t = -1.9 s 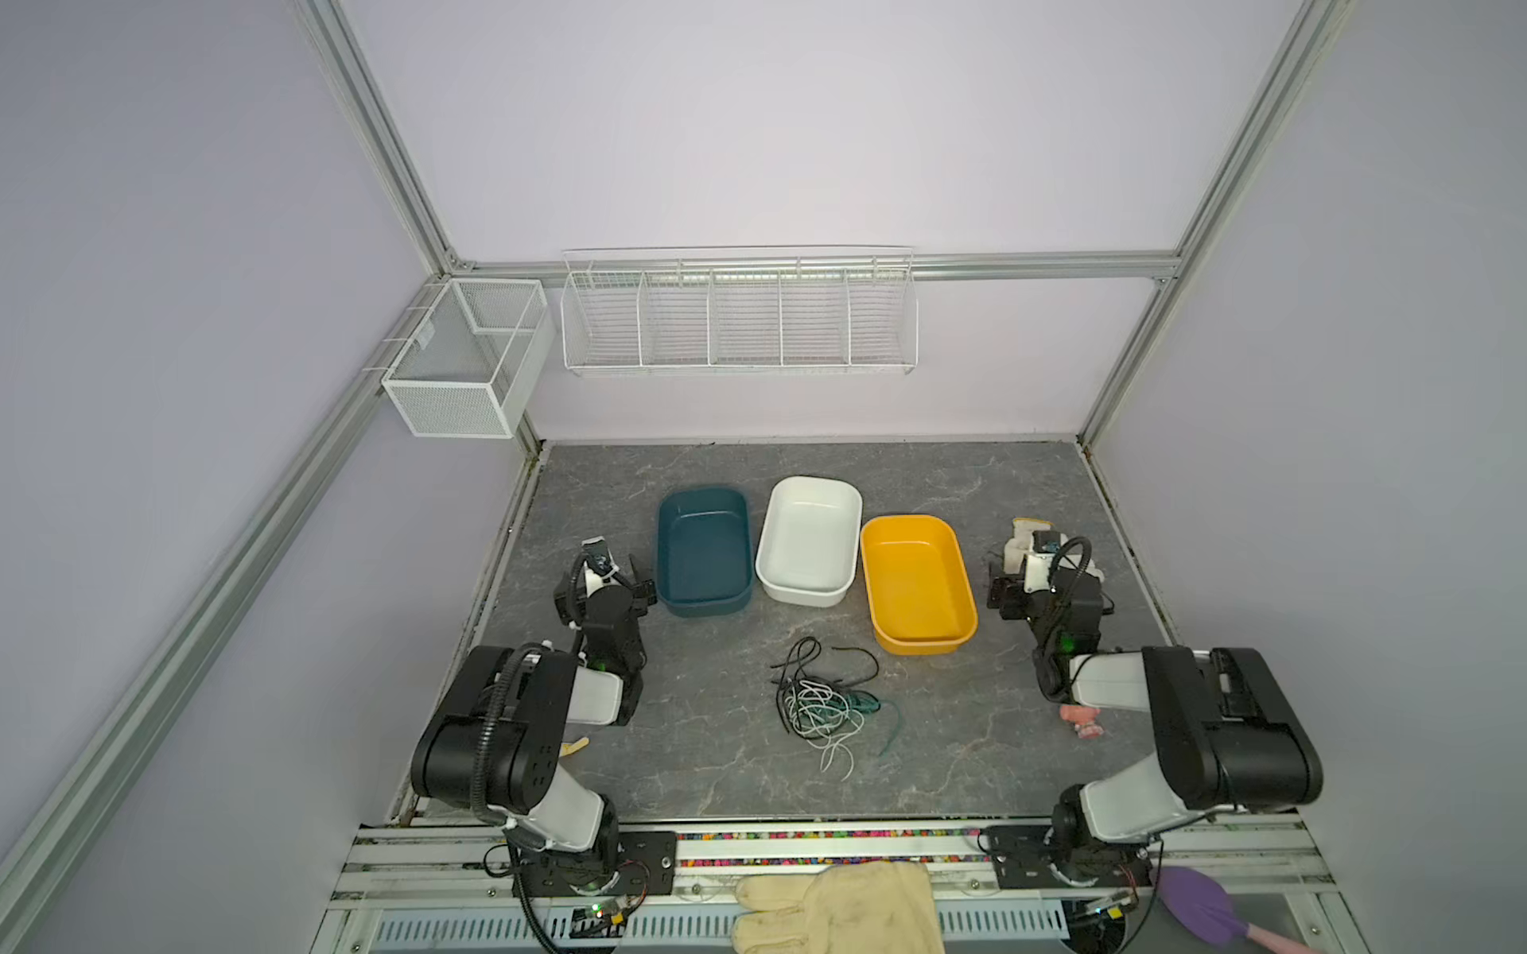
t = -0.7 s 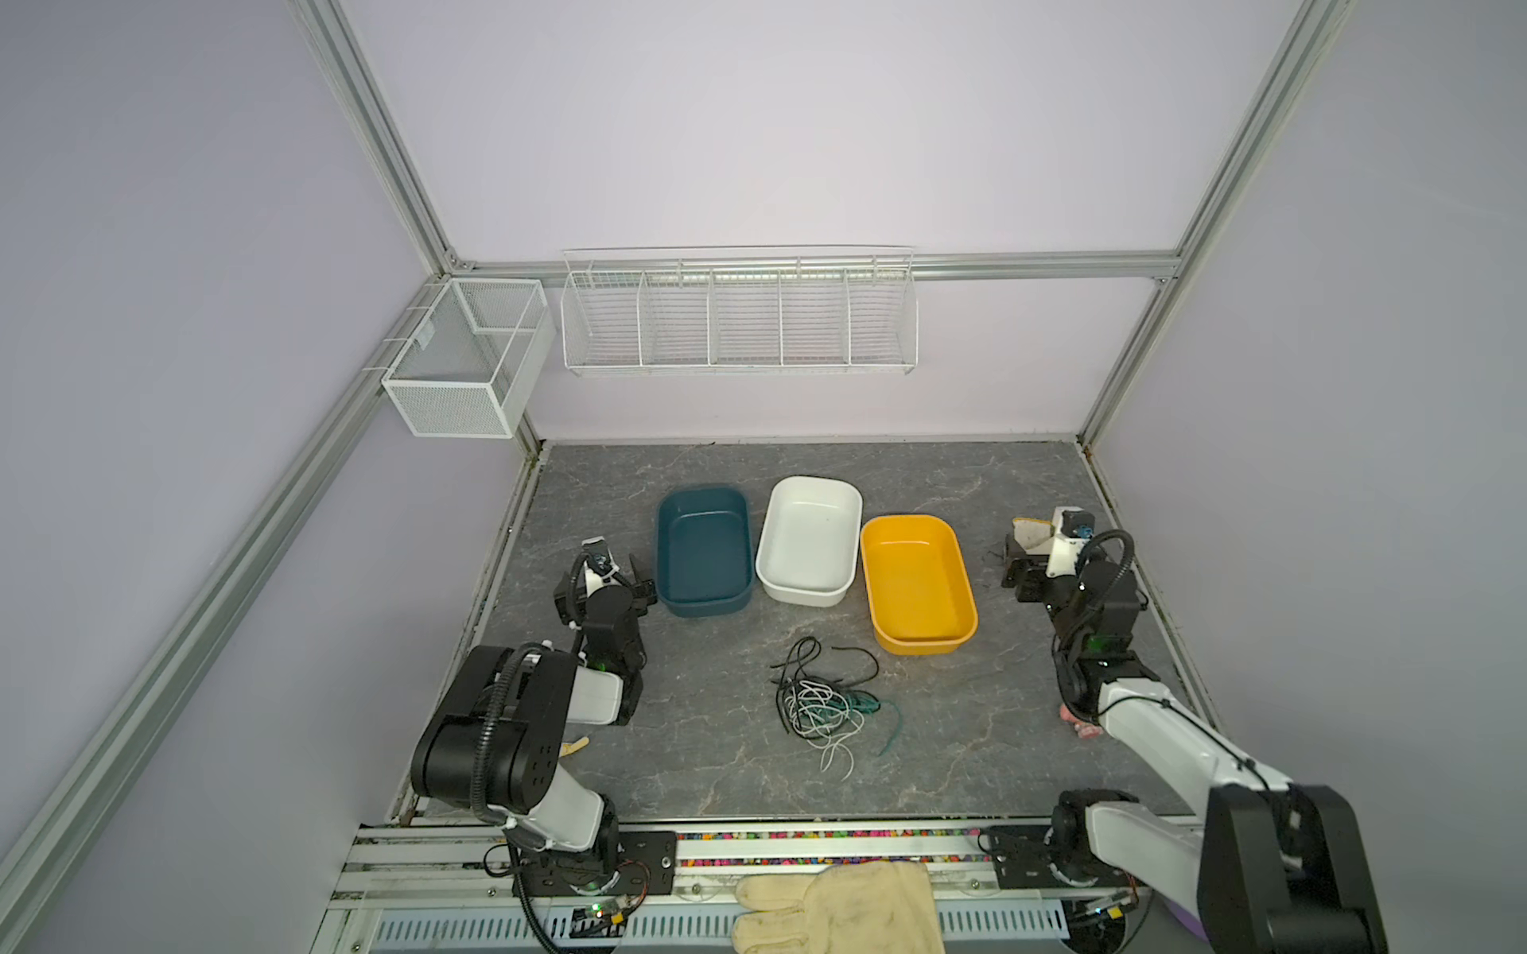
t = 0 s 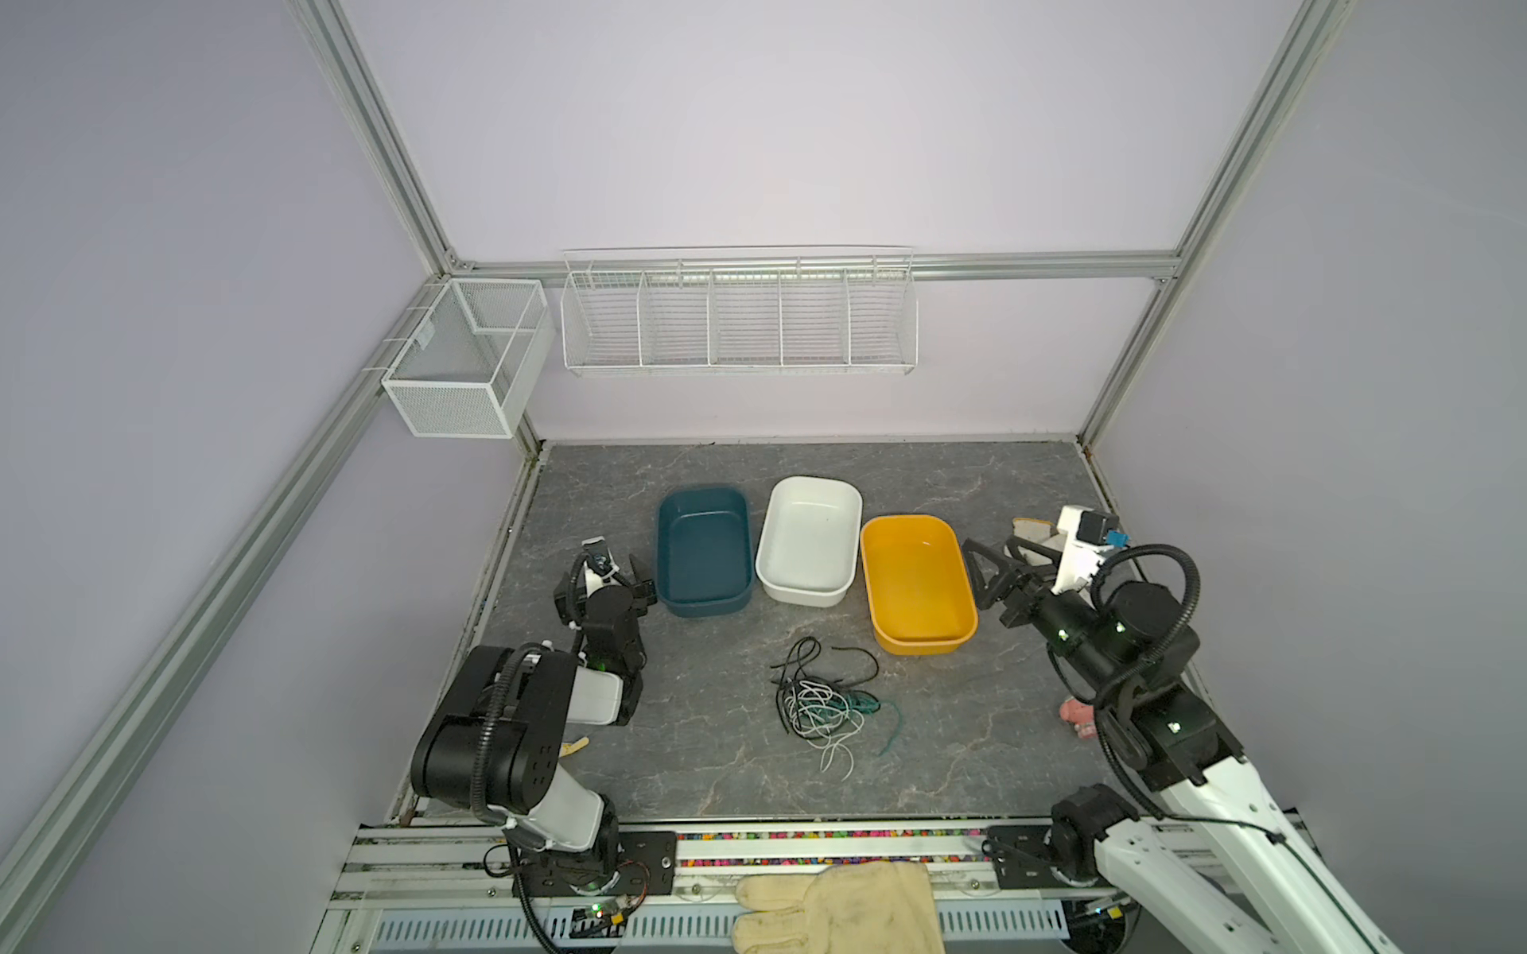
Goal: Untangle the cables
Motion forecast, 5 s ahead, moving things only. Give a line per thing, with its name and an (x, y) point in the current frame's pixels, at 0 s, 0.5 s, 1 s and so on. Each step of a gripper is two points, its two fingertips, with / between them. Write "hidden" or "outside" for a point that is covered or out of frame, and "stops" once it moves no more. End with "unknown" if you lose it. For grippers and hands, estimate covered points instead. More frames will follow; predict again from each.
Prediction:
black cable: (818, 665) (818, 665) (818, 665) (818, 665) (818, 666) (810, 669) (794, 684) (788, 682) (792, 679) stops
green cable: (854, 711) (854, 711) (854, 711) (854, 711) (854, 711) (846, 716) (828, 727) (828, 725) stops
robot's left gripper: (569, 575)/(630, 559) (554, 548)/(620, 525) (594, 559)/(651, 536) (669, 620)/(721, 609) (724, 644)/(777, 643) (748, 664)/(794, 661) (744, 684)/(784, 677) (749, 695)/(771, 690) (762, 697)/(764, 697) (753, 688)/(773, 684) (747, 693)/(769, 686)
robot's right gripper: (973, 545)/(1012, 541) (933, 604)/(972, 599) (869, 669)/(905, 654) (840, 677)/(873, 661) (831, 689)/(857, 674) (822, 690)/(827, 687) (805, 693)/(807, 691) (805, 676)/(806, 675) (811, 671)/(813, 670) (821, 674)/(823, 672) (844, 657)/(845, 656)

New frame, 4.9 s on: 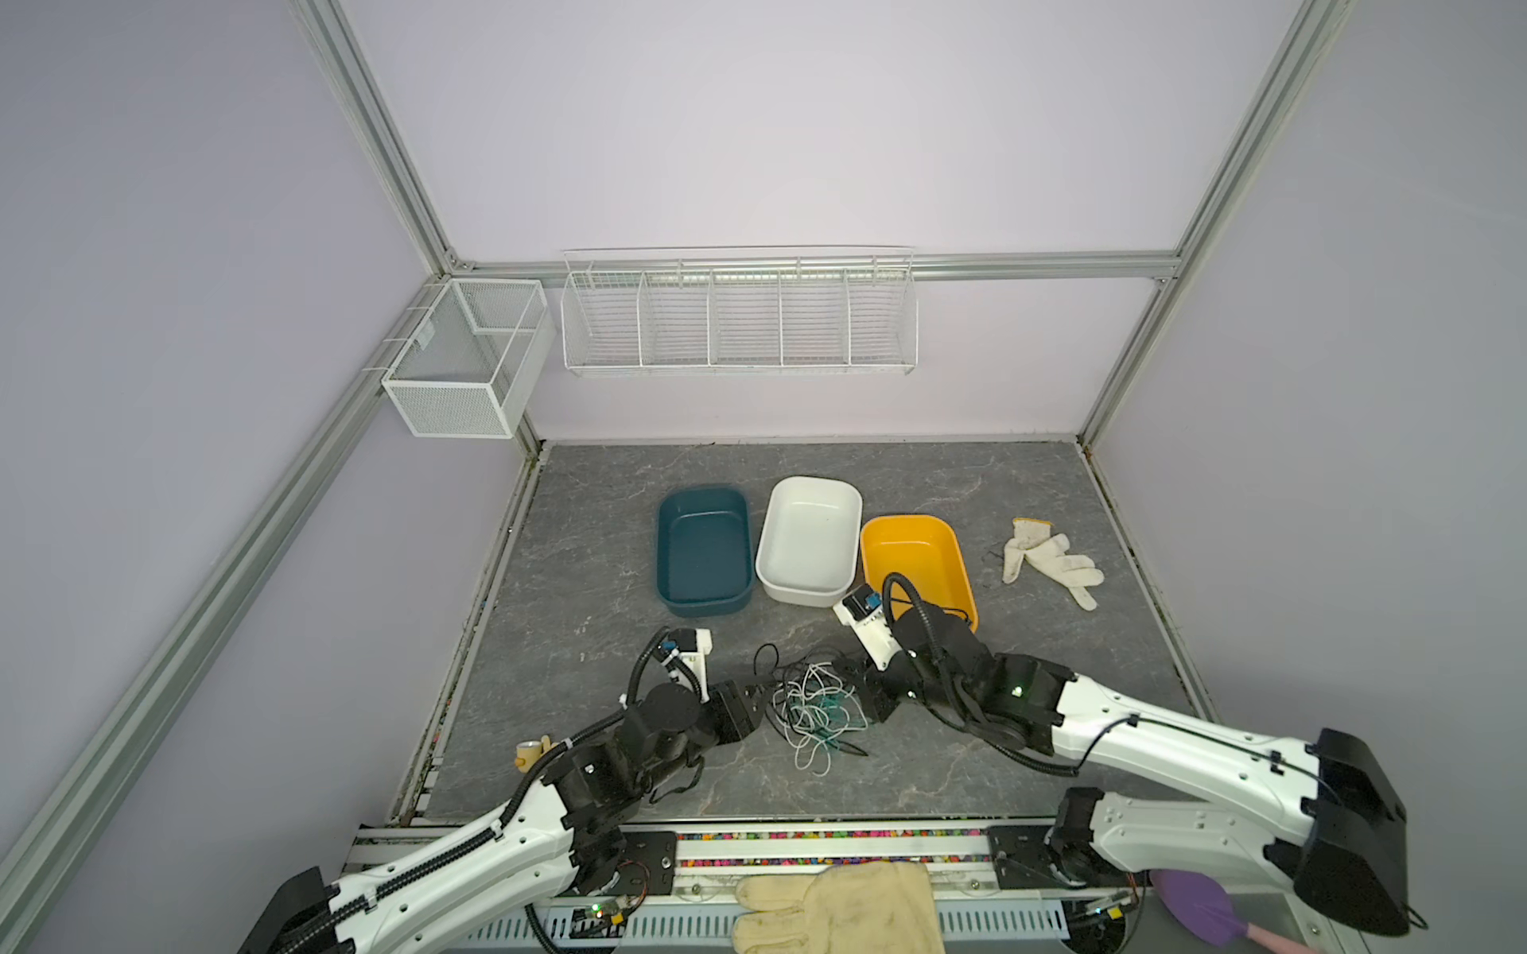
black cable: (797, 673) (802, 670) (806, 668) (806, 668) (805, 668) (805, 662) (808, 660) (810, 658) (812, 654) (817, 640) (824, 625)
robot's left gripper: (753, 687)/(772, 681) (753, 691)/(779, 681) (783, 686)/(795, 682) (784, 691)/(786, 690) (773, 687)/(775, 687) (784, 667)/(785, 667) (797, 669)/(799, 669) (796, 676)/(797, 676) (786, 675)/(796, 674) (756, 677)/(790, 674) (762, 690)/(796, 686)
robot's right gripper: (834, 662)/(835, 661) (841, 659)/(842, 658) (834, 669)/(835, 667) (833, 670)/(834, 668) (827, 679)/(847, 655) (827, 689)/(843, 664) (844, 656)/(865, 637) (842, 653)/(845, 650) (850, 644)/(851, 643) (855, 615)/(856, 614) (859, 589)/(860, 588)

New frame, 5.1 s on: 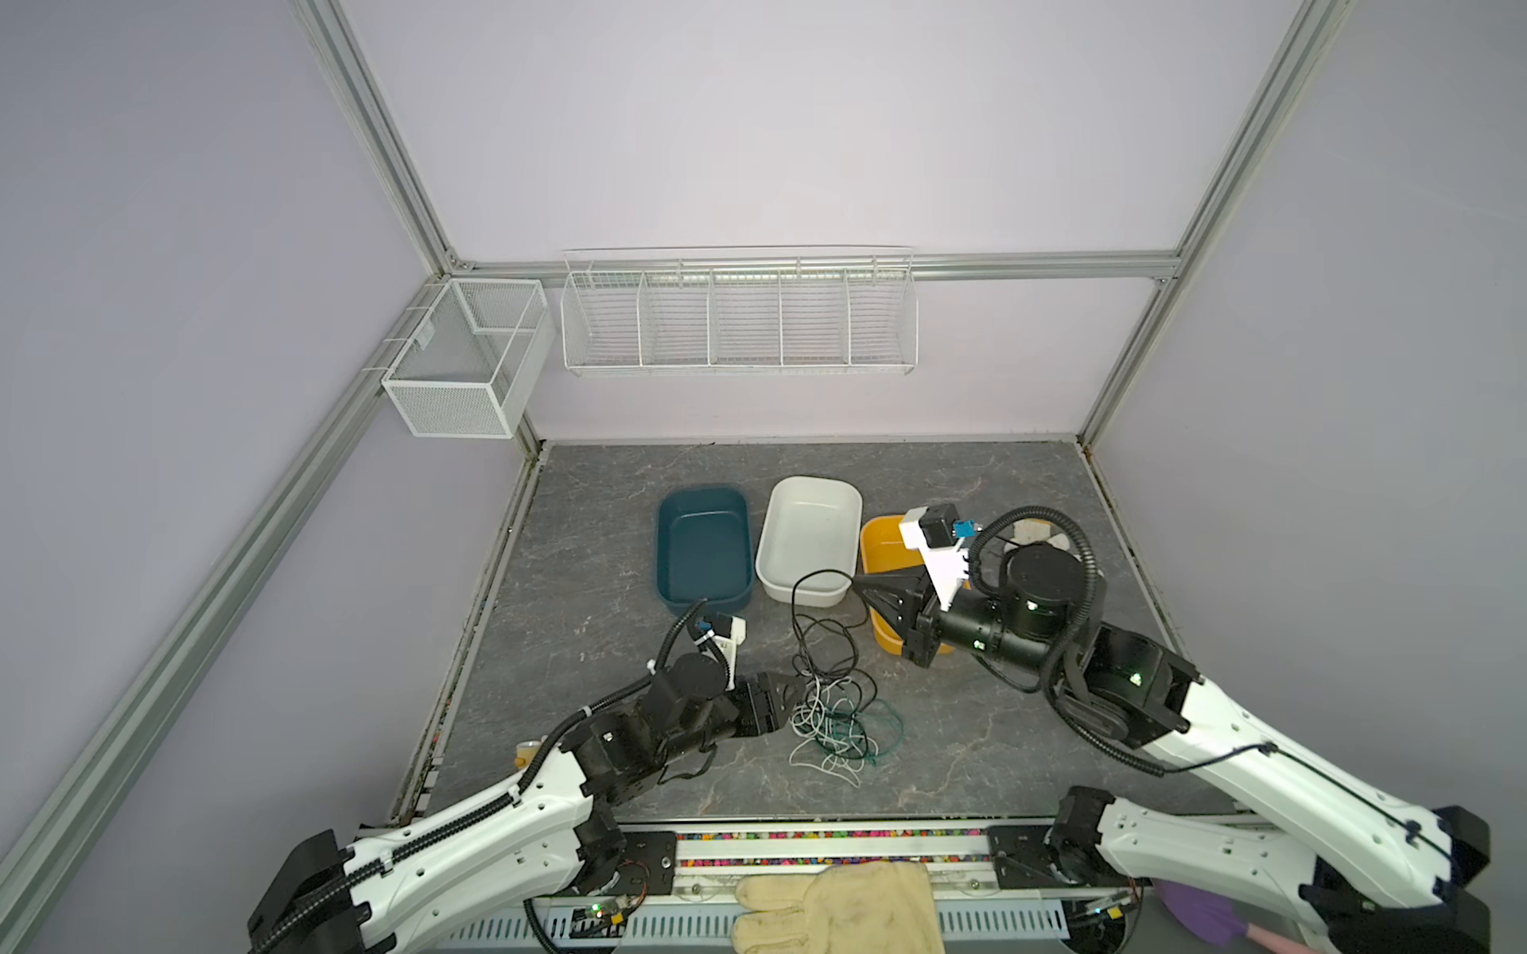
black cable: (825, 622) (822, 617) (817, 610) (824, 599) (866, 601) (842, 606) (821, 599) (818, 565) (835, 552) (844, 535) (816, 558)
black cable: (837, 694) (837, 692) (837, 692) (837, 694) (878, 694) (859, 718) (859, 720) (837, 704) (837, 704) (841, 705) (856, 723)
robot's left gripper: (768, 690)/(801, 685) (792, 687)/(819, 683) (807, 685)/(809, 685) (793, 691)/(795, 690) (779, 689)/(784, 688) (783, 680)/(812, 677) (789, 692)/(820, 692) (800, 704)/(831, 703) (803, 713)/(821, 712) (790, 716)/(809, 715) (778, 711)/(801, 709)
robot's right gripper: (858, 588)/(859, 587) (844, 577)/(844, 575) (842, 575)/(842, 574) (859, 564)/(859, 563) (917, 555)/(917, 553) (885, 558)/(885, 557) (860, 551)/(860, 550) (876, 515)/(877, 513) (901, 500)/(901, 498) (921, 481)/(922, 480) (858, 497)/(859, 496)

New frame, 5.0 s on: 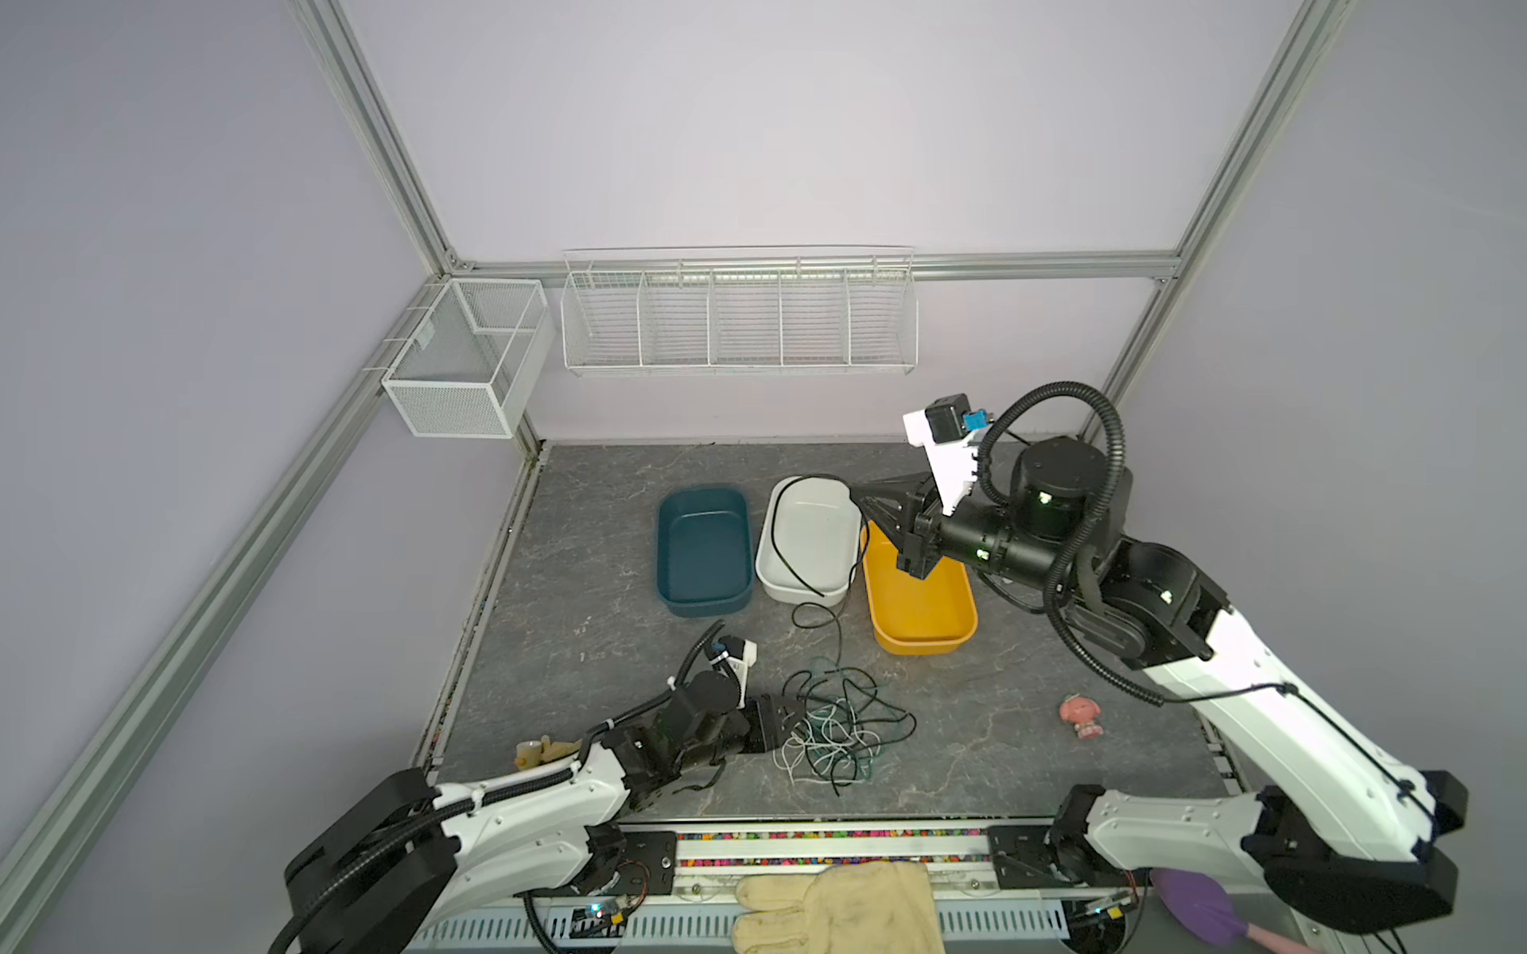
black cable: (816, 558) (818, 503) (814, 513) (809, 522) (804, 546) stops
robot's left gripper: (778, 711)/(801, 709) (728, 677)/(780, 678) (686, 602)/(756, 609) (647, 588)/(718, 605) (656, 591)/(725, 613) (665, 589)/(732, 615) (673, 592)/(738, 621) (703, 608)/(761, 649) (713, 614)/(767, 658) stops
robot's right gripper: (858, 497)/(859, 496) (850, 445)/(851, 444) (832, 433)/(833, 433) (827, 462)/(828, 462) (823, 501)/(824, 501) (821, 521)/(840, 519) (811, 558)/(862, 548) (819, 673)/(863, 658) (834, 691)/(856, 685) (844, 687)/(846, 687) (841, 661)/(843, 660)

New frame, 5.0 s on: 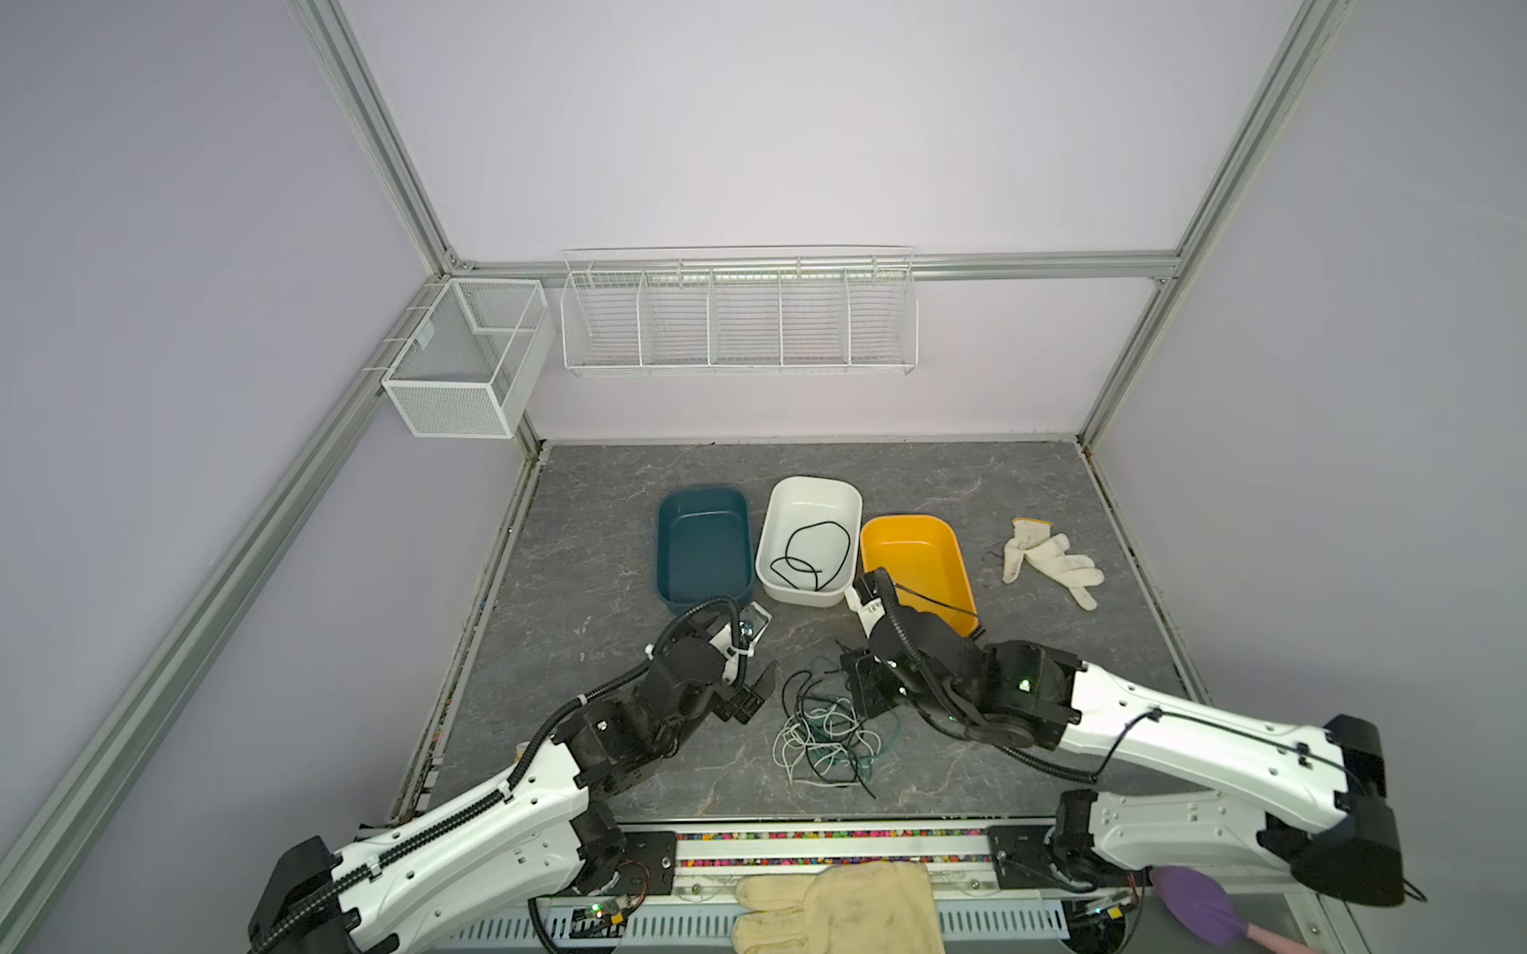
black cable: (849, 720) (847, 667) (842, 616) (816, 558) (809, 544) stops
robot's left gripper: (718, 617)/(770, 663) (720, 619)/(772, 666) (721, 619)/(772, 666) (722, 622)/(773, 670) (720, 623)/(771, 672) (721, 623)/(771, 672) (721, 623)/(771, 672) (723, 625)/(773, 674) (739, 637)/(784, 691) (769, 640)/(813, 691) (773, 683)/(816, 710)
robot's right gripper: (841, 661)/(843, 660) (843, 619)/(845, 618) (850, 561)/(852, 560) (825, 503)/(827, 503) (794, 479)/(796, 479) (810, 479)/(811, 479) (808, 503)/(810, 502) (801, 512)/(818, 511) (823, 576)/(870, 563) (867, 659)/(907, 644) (865, 679)/(903, 662)

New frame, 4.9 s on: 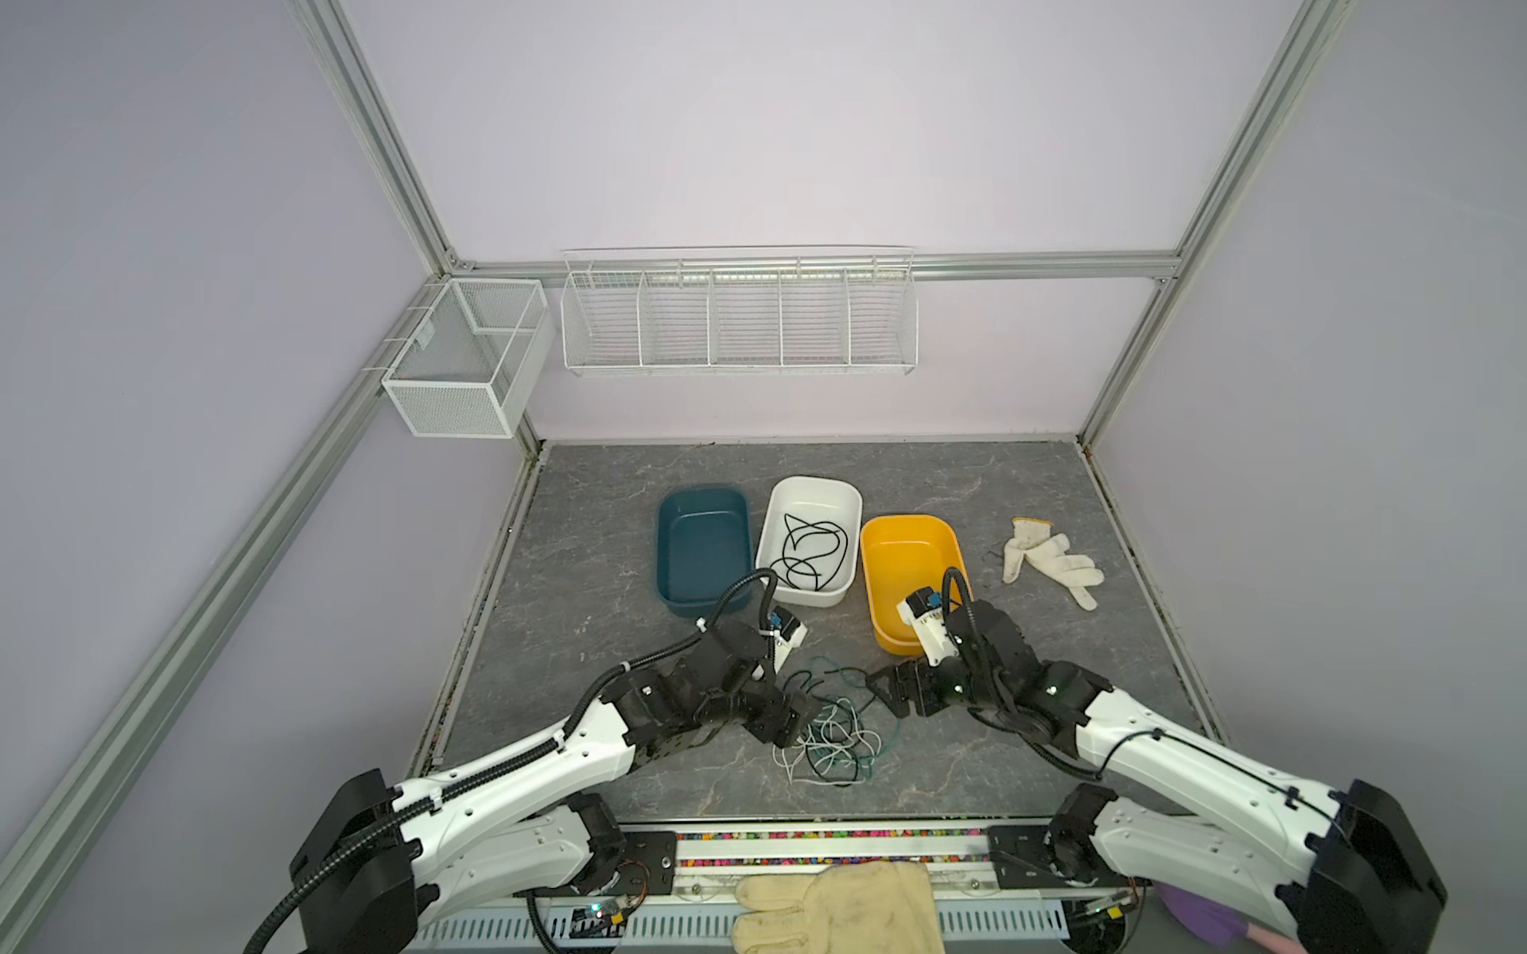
black cable: (825, 723) (825, 723) (827, 723) (828, 723) (825, 719) (816, 705) (807, 679) (799, 657) (799, 646) (811, 644) (804, 631)
white cable: (823, 747) (823, 747) (823, 747) (823, 748) (817, 747) (815, 736) (800, 717) (790, 699) (791, 687) stops
robot's left gripper: (775, 678)/(818, 709) (774, 699)/(812, 715) (784, 706)/(809, 714) (796, 709)/(804, 712) (797, 699)/(799, 700) (788, 669)/(791, 670) (775, 631)/(778, 632) (761, 592)/(763, 592) (754, 577)/(756, 577) (775, 582)/(778, 581) (771, 574)/(773, 574)
robot's right gripper: (867, 679)/(904, 662) (856, 687)/(892, 665) (848, 699)/(884, 673) (841, 706)/(877, 679) (831, 713)/(866, 686) (829, 714)/(864, 686) (823, 719)/(859, 688) (817, 725)/(854, 690) (826, 744)/(851, 693) (818, 710)/(837, 673) (799, 679)/(818, 653)

